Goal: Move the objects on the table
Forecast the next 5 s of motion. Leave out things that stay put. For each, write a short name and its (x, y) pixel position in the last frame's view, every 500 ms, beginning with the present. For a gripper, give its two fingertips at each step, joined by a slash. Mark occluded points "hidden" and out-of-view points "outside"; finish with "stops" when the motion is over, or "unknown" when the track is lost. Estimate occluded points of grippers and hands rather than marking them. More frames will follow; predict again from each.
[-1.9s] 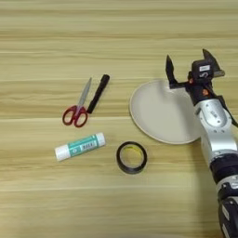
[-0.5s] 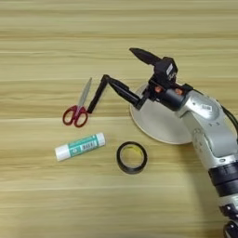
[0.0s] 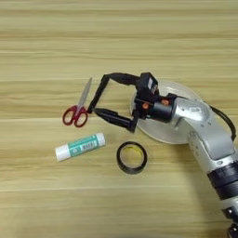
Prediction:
white and green glue stick: (80, 147) (80, 147) (80, 147) (80, 147) (80, 148) (81, 150) (85, 139) (101, 104) (135, 103) (168, 102) (174, 104)
black robot gripper: (93, 110)/(106, 75) (86, 148)/(89, 107) (91, 168)/(89, 128) (88, 164)/(86, 129) (86, 161)/(85, 133) (88, 161)/(86, 142) (90, 147)/(89, 133) (103, 114)/(107, 99) (135, 112)/(140, 99) (167, 111)/(173, 99) (172, 113)/(178, 101)

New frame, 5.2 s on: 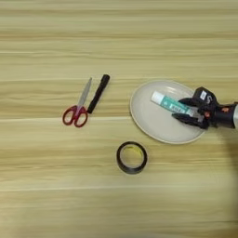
black tape roll: (132, 157) (132, 157) (132, 157) (132, 157) (132, 157) (132, 157) (132, 157) (131, 158) (131, 159) (130, 154) (133, 136)
black robot gripper: (171, 115)/(178, 101) (168, 111)/(180, 89) (155, 96)/(170, 67) (138, 117)/(147, 79) (136, 137)/(140, 97) (135, 157)/(134, 115) (133, 173)/(128, 131) (132, 178)/(127, 136) (131, 183)/(126, 142) (128, 171)/(124, 137) (130, 152)/(129, 120)

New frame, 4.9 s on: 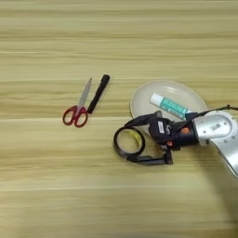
white and green glue stick: (172, 107) (171, 108) (171, 107) (175, 102) (177, 100) (177, 99) hidden hidden hidden (177, 99) (177, 99)
black tape roll: (129, 142) (150, 112) (164, 118) (165, 120) (164, 122) (164, 122) (164, 122) (164, 122) (164, 122) (164, 122) hidden
black robot gripper: (126, 159)/(124, 126) (144, 125)/(149, 97) (158, 129)/(162, 104) (160, 132)/(164, 106) (159, 133)/(163, 102) (148, 110)/(157, 78) (132, 97)/(147, 68) (113, 92)/(132, 66) (100, 88)/(122, 66) (100, 83)/(124, 67) (98, 81)/(124, 67)

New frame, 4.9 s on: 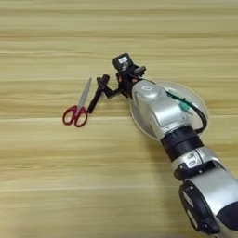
black marker pen: (99, 94) (99, 94) (99, 94) (99, 94) (99, 94) (98, 94) (96, 94) (96, 94) (99, 92) (97, 92) (92, 91)
black robot gripper: (97, 78)/(123, 64) (100, 93)/(127, 81) (99, 84)/(127, 74) (95, 83)/(123, 73) (91, 82)/(119, 71) (89, 87)/(117, 76) (90, 96)/(117, 85) (93, 99)/(116, 91) (97, 99)/(110, 93) (97, 100)/(105, 94) (95, 100)/(100, 95)

